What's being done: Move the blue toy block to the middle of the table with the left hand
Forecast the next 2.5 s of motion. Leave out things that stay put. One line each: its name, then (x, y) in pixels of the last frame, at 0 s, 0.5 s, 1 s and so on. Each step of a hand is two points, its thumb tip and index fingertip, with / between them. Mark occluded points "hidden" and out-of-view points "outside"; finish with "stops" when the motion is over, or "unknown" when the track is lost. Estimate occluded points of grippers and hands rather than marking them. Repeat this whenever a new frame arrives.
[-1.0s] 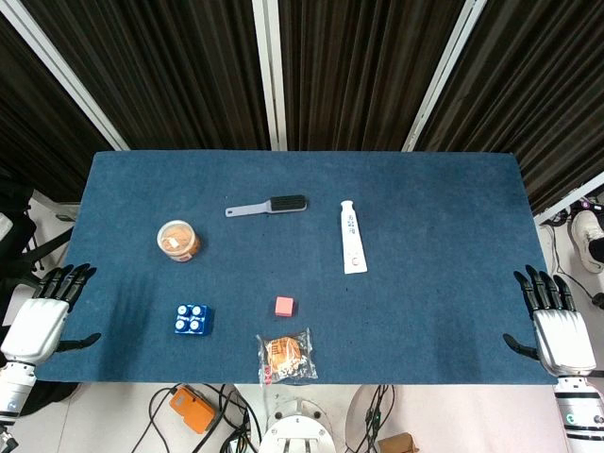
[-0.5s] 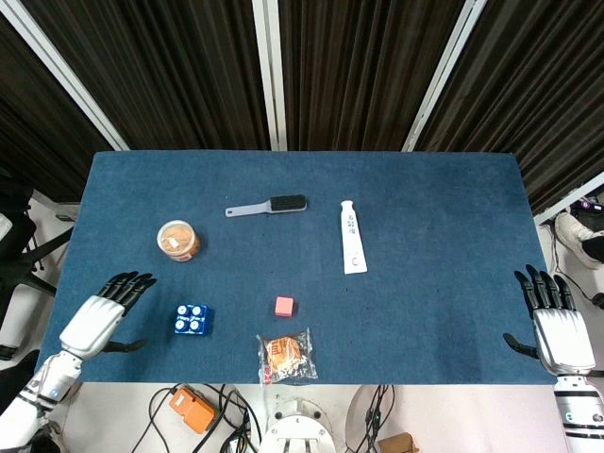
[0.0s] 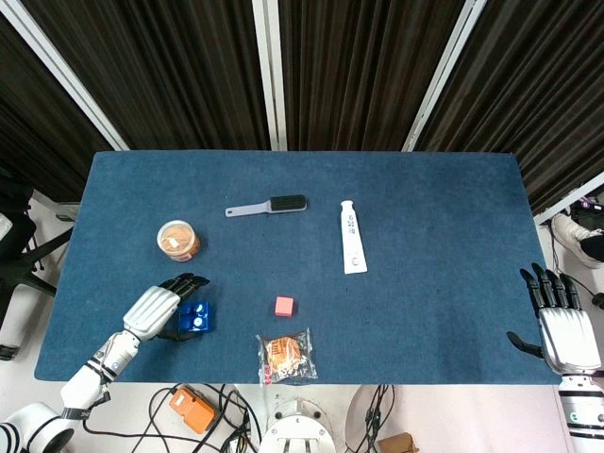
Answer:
blue toy block: (194, 317) (198, 304) (242, 268) (272, 265) (277, 274) (277, 275)
left robot hand: (196, 334)/(210, 281) (199, 322)/(208, 287) (244, 287)/(252, 250) (277, 283)/(283, 248) (265, 290)/(274, 250) (223, 285)/(236, 233)
right robot hand: (508, 332)/(521, 269) (511, 332)/(526, 269) (514, 331)/(530, 268) (519, 330)/(539, 267) (520, 331)/(539, 268) (517, 332)/(534, 269)

